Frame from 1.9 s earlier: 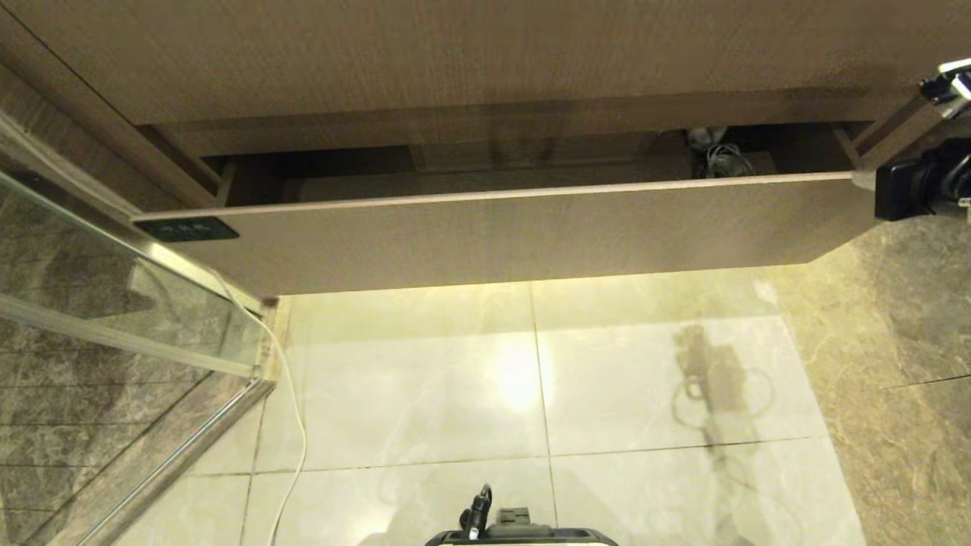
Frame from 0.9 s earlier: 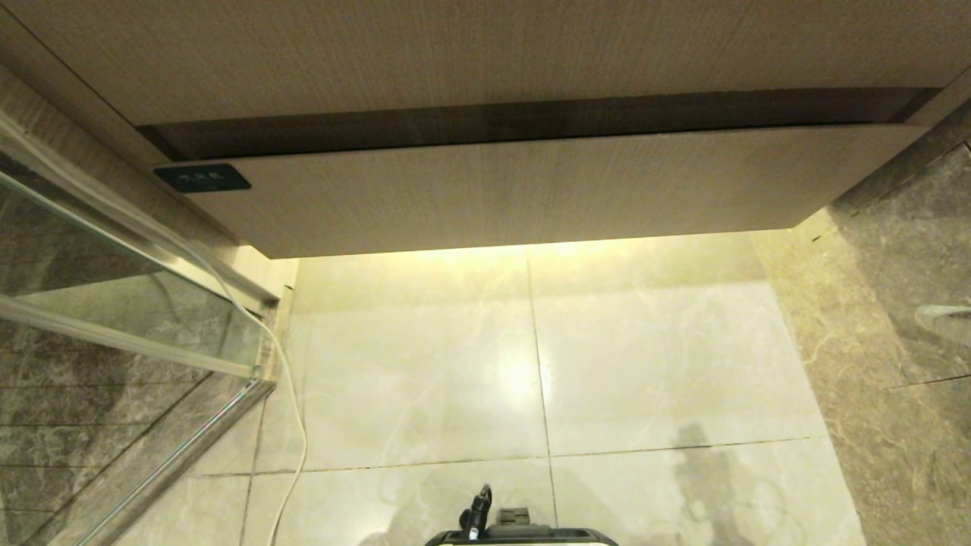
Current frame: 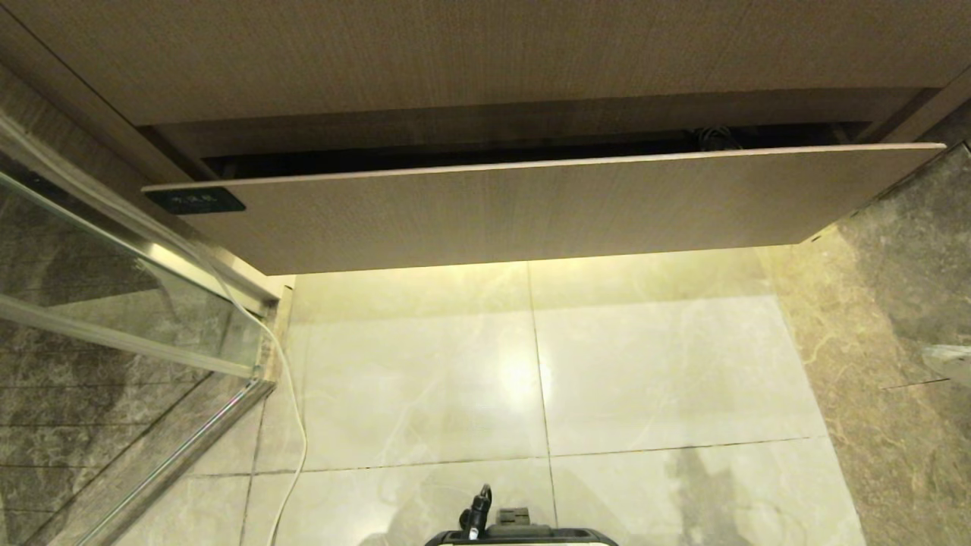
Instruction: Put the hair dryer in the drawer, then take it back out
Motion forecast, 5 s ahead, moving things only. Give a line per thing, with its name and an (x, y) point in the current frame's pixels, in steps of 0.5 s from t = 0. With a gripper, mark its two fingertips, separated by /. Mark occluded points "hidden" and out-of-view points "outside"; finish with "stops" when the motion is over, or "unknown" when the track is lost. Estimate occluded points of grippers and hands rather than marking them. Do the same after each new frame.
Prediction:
wide wooden drawer: (534, 196) (533, 208) (533, 221) (532, 227) (532, 224) (532, 222) (532, 229) (532, 226) (533, 206) (534, 182) (534, 175)
white hair dryer with cord: (702, 124) (708, 139) (713, 154) (716, 160) (715, 157) (713, 154) (716, 162) (716, 159) hidden hidden hidden
robot's right gripper: (917, 348)/(920, 347) (814, 253)/(816, 252) (792, 238)/(794, 237) (787, 217)/(789, 217) (792, 143)/(794, 142) (797, 188)/(798, 188) (816, 279)/(818, 278) (789, 256)/(791, 256) (777, 205)/(779, 204) (766, 160)/(768, 159) (758, 143)/(760, 142)

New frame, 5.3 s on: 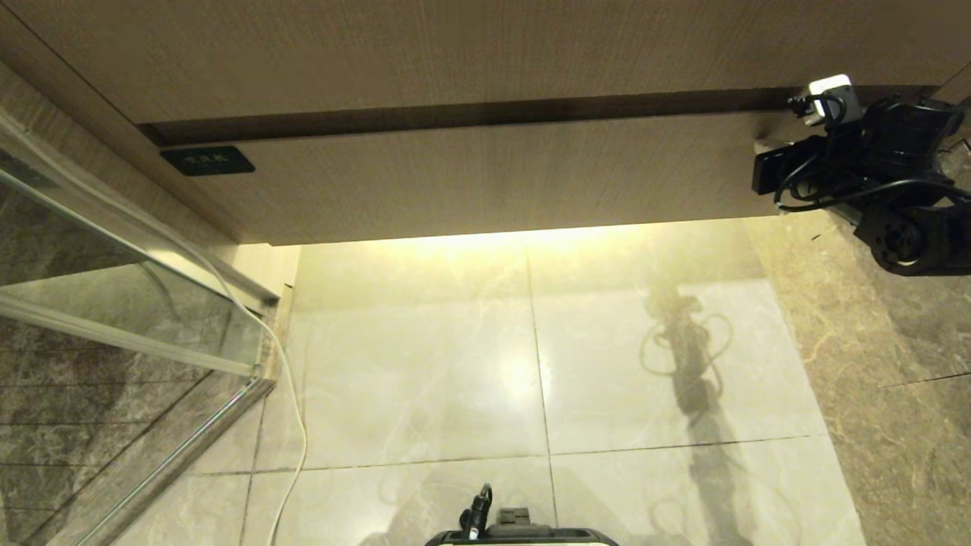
robot's right gripper: (754, 139)/(756, 139) (749, 131)/(751, 131) (747, 201)/(749, 201) (767, 238)/(785, 227) (787, 312)/(832, 238) (741, 240)/(788, 127) (643, 199)/(674, 91) (606, 198)/(625, 102) (615, 200)/(632, 110) (610, 188)/(633, 101) (595, 184)/(618, 99)

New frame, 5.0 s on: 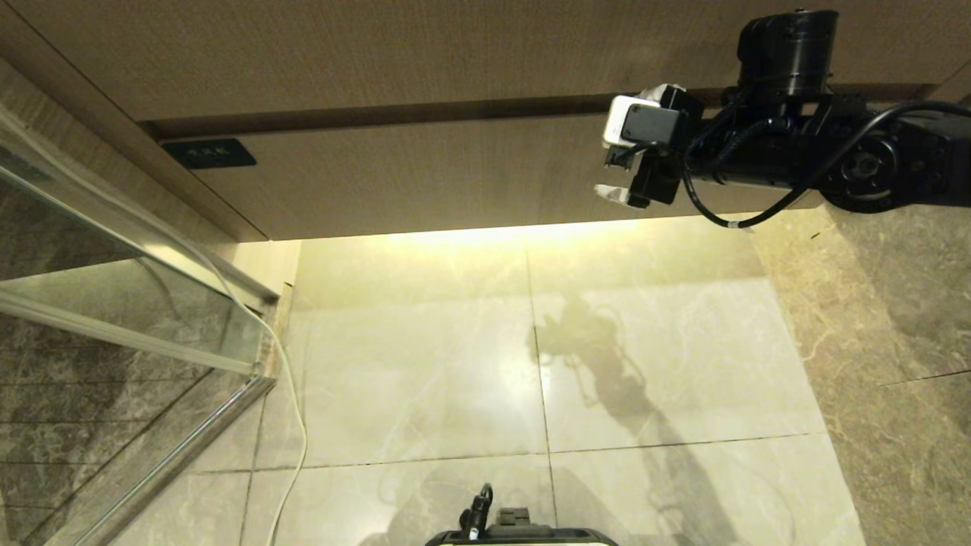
robot's right gripper: (595, 184)/(618, 99) (581, 170)/(607, 87) (580, 179)/(603, 98) (580, 188)/(602, 110) (602, 224)/(616, 151) (620, 224)/(635, 150) (633, 230)/(647, 148) (620, 188)/(644, 99) (605, 179)/(629, 93) (596, 184)/(618, 101) (590, 174)/(612, 92)

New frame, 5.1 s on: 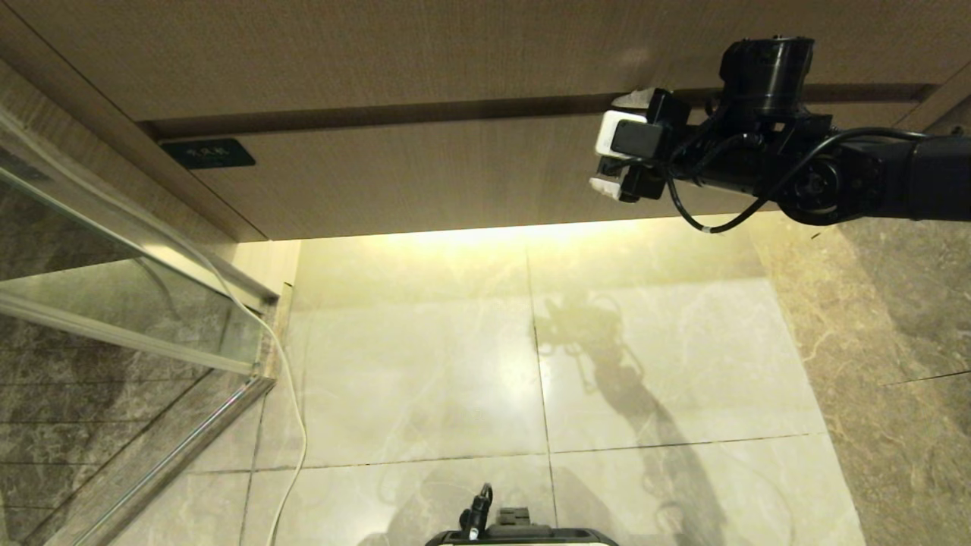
wide wooden drawer: (534, 165) (534, 165) (534, 170) (534, 186) (534, 209) (533, 226) (534, 259) (536, 272) (537, 281) stops
white hair dryer with cord: hidden hidden hidden hidden hidden (713, 159) (728, 197) (738, 218) (742, 229) stops
robot's right gripper: (590, 176)/(611, 94) (586, 186)/(605, 109) (588, 214)/(600, 140) (596, 236)/(606, 163) (608, 254)/(615, 183) (637, 295)/(648, 220) (690, 330)/(711, 251) (814, 452)/(843, 346) (940, 463)/outside outside (923, 241)/(925, 239)

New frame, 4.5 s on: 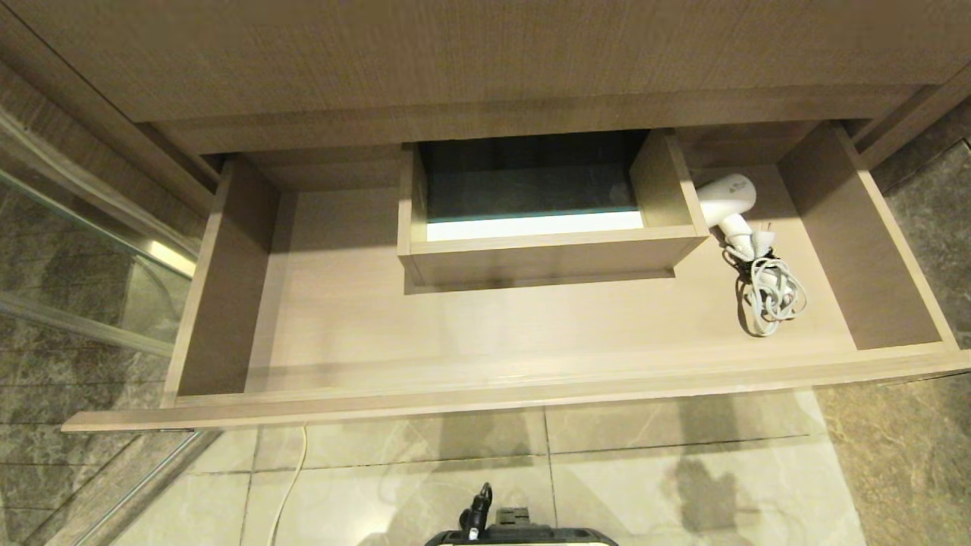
white hair dryer with cord: (743, 234) (743, 234) (743, 234) (743, 234) (743, 234) (743, 234) (743, 234) (745, 234) (756, 230) (824, 200) (892, 170)
robot's right gripper: outside (932, 244)/(934, 242) (808, 204)/(846, 187) (752, 222)/(802, 208) (723, 232)/(774, 217) (711, 245)/(762, 231) (707, 252)/(758, 238) (720, 246)/(745, 238) (732, 236)/(752, 230) (761, 210)/(784, 202) (853, 191)/(885, 181)

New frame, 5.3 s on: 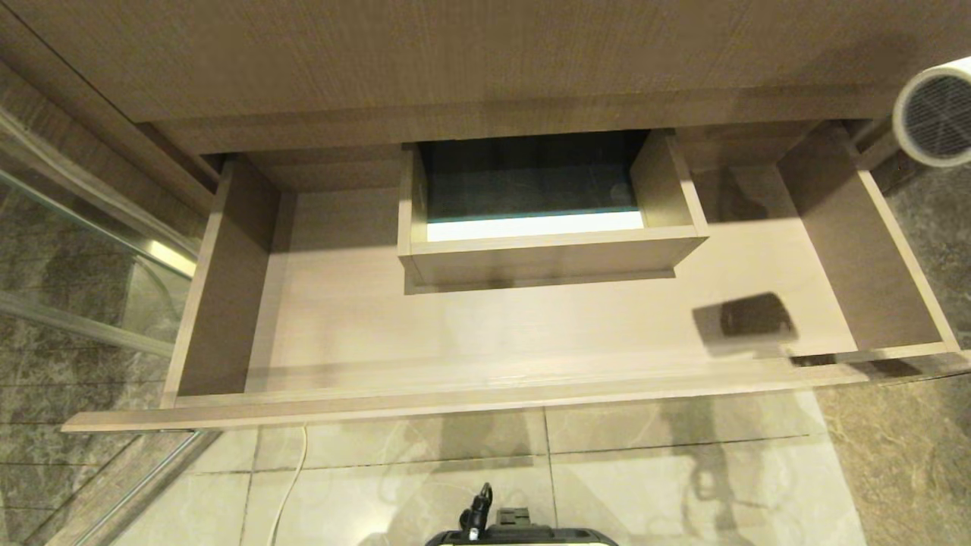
wide wooden drawer: (537, 284) (540, 289) (540, 306) (537, 318) (535, 328) (534, 354) (534, 392) (536, 419) (539, 446) stops
white hair dryer with cord: (959, 136) hidden hidden hidden hidden hidden hidden hidden hidden (948, 26) (933, 37)
robot's right gripper: outside outside outside outside outside outside outside outside outside (962, 45)/outside (922, 61)/outside

